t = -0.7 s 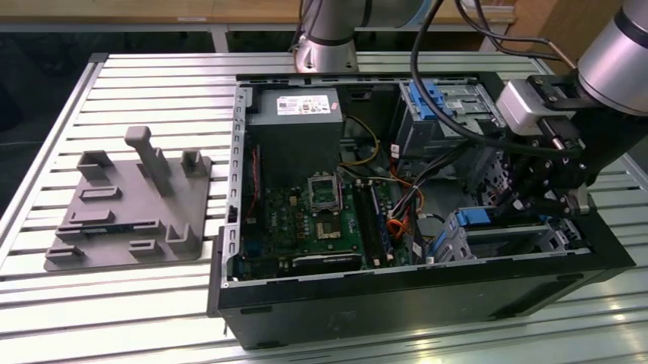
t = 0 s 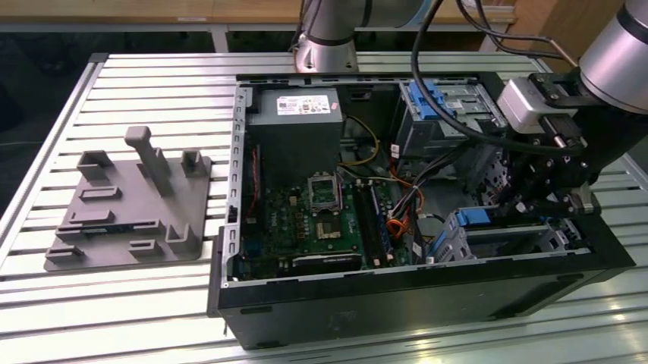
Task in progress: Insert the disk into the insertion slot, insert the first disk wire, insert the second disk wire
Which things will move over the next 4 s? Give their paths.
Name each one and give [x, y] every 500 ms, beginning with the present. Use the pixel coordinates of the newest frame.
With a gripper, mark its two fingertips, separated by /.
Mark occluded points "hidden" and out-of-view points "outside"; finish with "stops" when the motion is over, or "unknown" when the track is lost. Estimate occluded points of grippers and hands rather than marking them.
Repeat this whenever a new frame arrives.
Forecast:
gripper: [502, 207]/[505, 214] [504, 194]/[514, 213] [504, 184]/[516, 205] [505, 184]/[511, 195] [507, 188]/[508, 189] [507, 186]/[507, 186] [507, 186]/[508, 187] [505, 181]/[510, 191] [511, 172]/[516, 181]

